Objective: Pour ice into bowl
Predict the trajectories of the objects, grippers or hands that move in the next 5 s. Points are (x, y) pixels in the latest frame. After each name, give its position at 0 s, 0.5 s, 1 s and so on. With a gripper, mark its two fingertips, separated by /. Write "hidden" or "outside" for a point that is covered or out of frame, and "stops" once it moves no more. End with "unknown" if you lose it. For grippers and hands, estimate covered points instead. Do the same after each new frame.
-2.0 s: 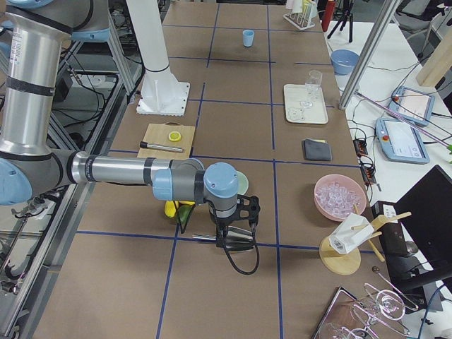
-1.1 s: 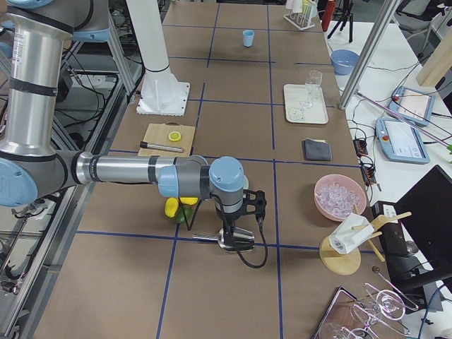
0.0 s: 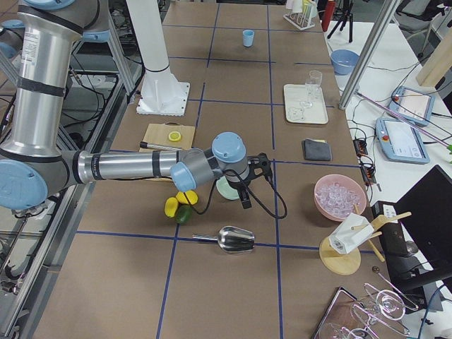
light green bowl: (232, 185) (232, 185) (232, 185) (232, 185) (232, 179) (244, 142) (255, 101) (251, 74) (249, 72) (247, 73) (245, 74)
robot's right gripper: (241, 181)/(247, 203) (235, 183)/(239, 203) (233, 187)/(236, 205) (232, 193)/(233, 203) (233, 195)/(233, 196) (249, 155)/(249, 156) (256, 109)/(256, 110) (251, 82)/(251, 82) (248, 79)/(248, 79) (245, 80)/(245, 81) (260, 77)/(260, 86)

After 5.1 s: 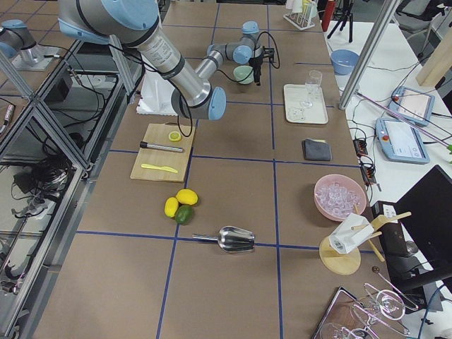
robot's left gripper: outside outside outside outside (265, 11)/(260, 17) (254, 17)/(251, 23) (245, 25)/(243, 32) (241, 33)/(239, 39) (242, 38)/(240, 44) (243, 38)/(241, 45) (249, 34)/(247, 42)
robot's right gripper: (267, 78)/(267, 89) (291, 107)/(295, 121) (292, 159)/(302, 177) (270, 198)/(280, 220) (255, 206)/(264, 229) (251, 207)/(259, 230) stops

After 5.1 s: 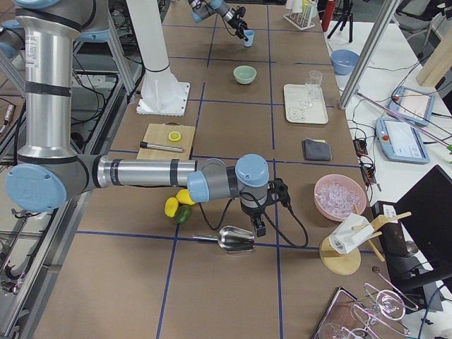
light blue cup: (248, 38) (250, 38) (252, 38) (253, 37) (257, 35) (264, 32) (267, 38) (269, 44) (266, 47) (262, 49) (260, 51)
robot's left gripper: (250, 34)/(248, 42) (252, 38)/(250, 45) (253, 38)/(251, 45) (254, 37)/(251, 43) (262, 29)/(257, 36) (269, 31)/(263, 39) (276, 30)/(270, 39) (273, 43)/(268, 54) (265, 50)/(260, 60) (263, 49)/(259, 58) (264, 47)/(260, 54)

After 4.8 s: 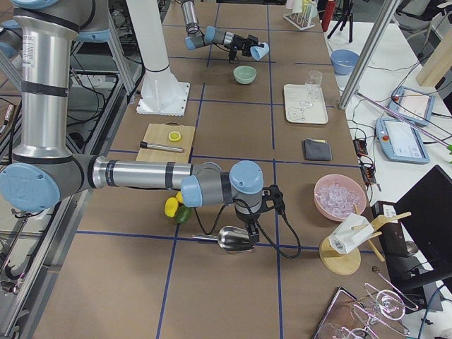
light blue cup: (260, 51) (259, 51) (259, 51) (258, 51) (258, 50) (255, 48) (253, 45) (252, 44) (251, 42) (253, 39) (255, 35)
robot's left gripper: (264, 47)/(260, 55) (264, 47)/(260, 53) (262, 48)/(259, 54) (262, 48)/(259, 54) (262, 46)/(259, 53) (260, 40)/(257, 50) (257, 43)/(253, 54) (256, 42)/(252, 49) (255, 43)/(250, 49) (256, 38)/(251, 46) (259, 36)/(254, 43)

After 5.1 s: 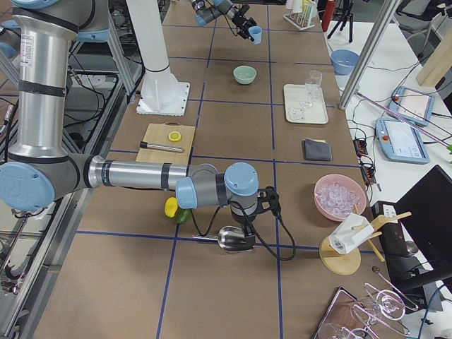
robot's left gripper: (259, 35)/(254, 42) (254, 34)/(252, 39) (253, 35)/(252, 40) (252, 36)/(251, 40) (251, 37)/(251, 41) (251, 34)/(250, 40) (256, 23)/(254, 30) (266, 5)/(261, 14) outside outside outside
robot's right gripper: (243, 215)/(249, 239) (243, 214)/(249, 238) (244, 214)/(250, 238) (244, 214)/(250, 238) (244, 214)/(250, 238) (244, 214)/(250, 238) (245, 213)/(251, 237) (249, 205)/(255, 229) (254, 191)/(261, 214) (262, 157)/(273, 177) (264, 113)/(271, 131)

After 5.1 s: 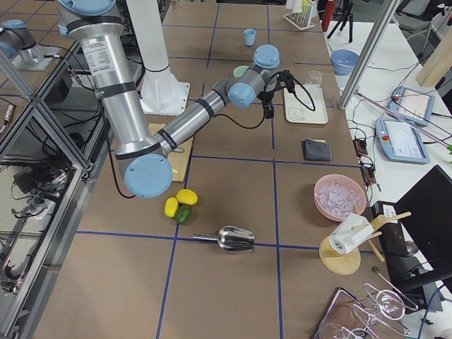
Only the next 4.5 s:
light green bowl: (244, 74) (244, 74) (244, 74) (244, 74) (244, 74) (244, 74) (244, 74) (244, 74) (252, 70) (256, 69)
robot's right gripper: (262, 102)/(269, 120) (254, 73)/(257, 87) (254, 62)/(254, 73) (252, 69)/(252, 79) (248, 76)/(248, 85) (245, 78)/(245, 85) (244, 81)/(244, 83) (243, 80)/(243, 81) (251, 74)/(251, 75) (261, 89)/(261, 90)

